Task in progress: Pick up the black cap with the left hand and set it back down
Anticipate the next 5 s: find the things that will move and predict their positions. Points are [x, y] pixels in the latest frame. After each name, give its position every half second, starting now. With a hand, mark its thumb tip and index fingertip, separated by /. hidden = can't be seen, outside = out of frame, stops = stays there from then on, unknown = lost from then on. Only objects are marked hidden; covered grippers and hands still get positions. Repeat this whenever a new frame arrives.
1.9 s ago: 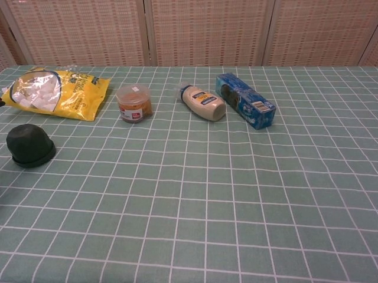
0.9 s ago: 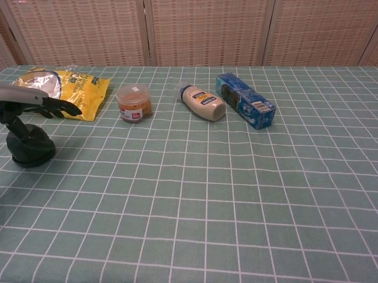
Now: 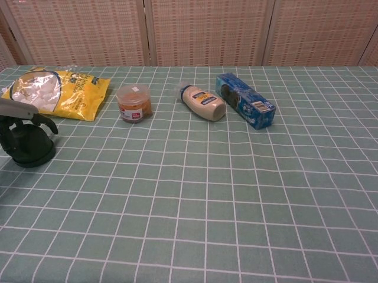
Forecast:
black dome-shaped cap: [30, 143] [25, 145] [23, 142] [27, 136] [44, 106] [35, 65] [34, 111] [13, 134] [1, 127] [23, 120] [35, 126]
black round tray: [34, 153] [28, 156] [27, 153] [32, 146] [55, 112] [56, 68] [48, 121] [18, 143] [2, 133] [29, 128] [46, 135]
left robot hand: [30, 159]/[57, 133] [27, 162]/[48, 143] [25, 159]/[46, 140] [29, 152]/[50, 133] [48, 117]/[63, 98] [43, 63]/[53, 49] [37, 122]/[60, 104] [7, 147]/[26, 124] [0, 140]/[8, 118] [25, 136]/[41, 111] [37, 141]/[59, 117]

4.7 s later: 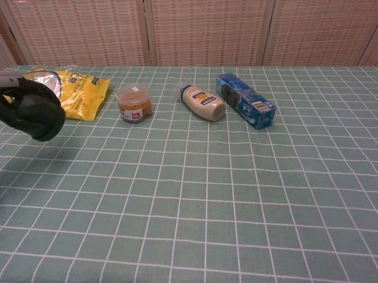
black dome-shaped cap: [38, 116] [33, 133] [32, 149] [32, 150] [30, 151] [30, 151] [33, 148] [33, 148] [33, 148] [33, 147] [32, 130]
black round tray: [48, 124] [44, 142] [40, 157] [39, 159] [38, 159] [38, 159] [38, 159] [38, 159] [38, 159] [39, 158] [41, 156]
left robot hand: [41, 131]/[60, 106] [34, 148]/[58, 124] [32, 165]/[57, 141] [32, 168]/[57, 143] [31, 170]/[61, 131] [30, 170]/[62, 133] [33, 164]/[64, 128] [26, 161]/[59, 123] [21, 159]/[52, 126] [22, 158]/[46, 133] [19, 141]/[44, 114]

